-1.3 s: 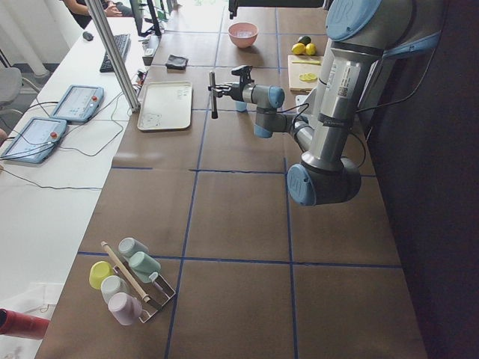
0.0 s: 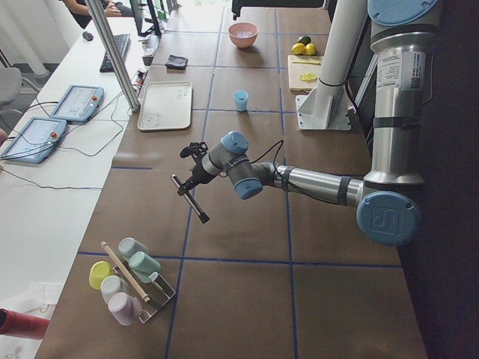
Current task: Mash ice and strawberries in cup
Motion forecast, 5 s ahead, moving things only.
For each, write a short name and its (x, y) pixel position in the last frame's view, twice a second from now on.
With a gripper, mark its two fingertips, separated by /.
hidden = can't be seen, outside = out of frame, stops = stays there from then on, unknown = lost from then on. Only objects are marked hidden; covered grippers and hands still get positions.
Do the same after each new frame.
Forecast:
steel muddler with black tip: (190, 199) (209, 217) (223, 229) (225, 231) stops
robot's left gripper: (180, 195)/(185, 191) (202, 231)/(206, 227) (214, 227)/(217, 222) (220, 229)/(221, 223) (218, 237)/(219, 231) (217, 237)/(218, 231) (210, 229)/(215, 211) (204, 209)/(211, 189) (212, 211)/(220, 187) (210, 250)/(218, 223) (204, 262)/(211, 234)
robot's right gripper: (236, 23)/(239, 20) (236, 23)/(239, 20) (236, 23)/(239, 20) (236, 23)/(239, 20) (236, 22)/(239, 20) (236, 23)/(239, 20) (235, 21)/(238, 19) (231, 15)/(234, 11) outside (235, 1)/outside (242, 5)/outside

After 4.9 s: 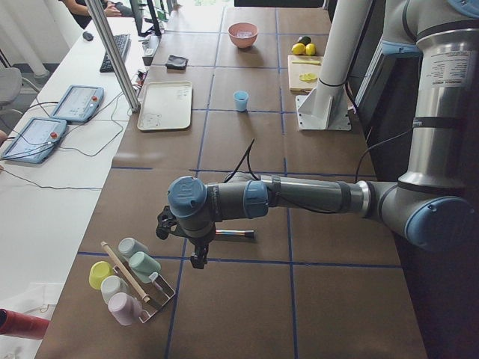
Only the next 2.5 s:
robot's left gripper: (205, 261)/(212, 233) (203, 259)/(208, 231) (201, 256)/(207, 228) (205, 252)/(210, 224) (213, 249)/(219, 222) (222, 248)/(230, 221)
robot's right gripper: (241, 4)/outside (247, 6)/(248, 1) (251, 9)/(251, 4) (249, 8)/(249, 3) (247, 8)/(247, 3) (245, 7)/(245, 2)

